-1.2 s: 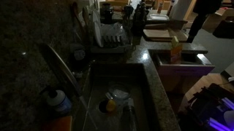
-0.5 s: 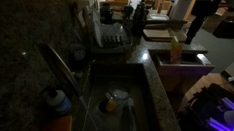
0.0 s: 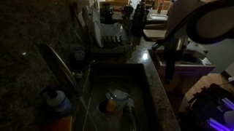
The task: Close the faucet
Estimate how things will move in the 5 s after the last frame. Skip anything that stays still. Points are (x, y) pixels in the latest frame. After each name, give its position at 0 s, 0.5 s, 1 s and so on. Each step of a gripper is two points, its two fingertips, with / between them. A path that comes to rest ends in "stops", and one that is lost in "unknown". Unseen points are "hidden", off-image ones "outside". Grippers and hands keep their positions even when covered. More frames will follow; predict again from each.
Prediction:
metal faucet handle: (86, 67) (86, 67) (86, 67) (86, 67) (86, 67) (86, 67) (86, 67) (86, 67) (84, 67) (82, 65) (80, 64)
black robot gripper: (167, 84)/(167, 80) (154, 84)/(153, 81) (140, 84)/(139, 81) (119, 76)/(118, 73) (92, 62)/(93, 60) (90, 68)/(91, 66) (86, 69)/(87, 66) (82, 69)/(83, 66) (75, 70)/(76, 67) (74, 67)/(75, 65) (73, 65)/(74, 62)

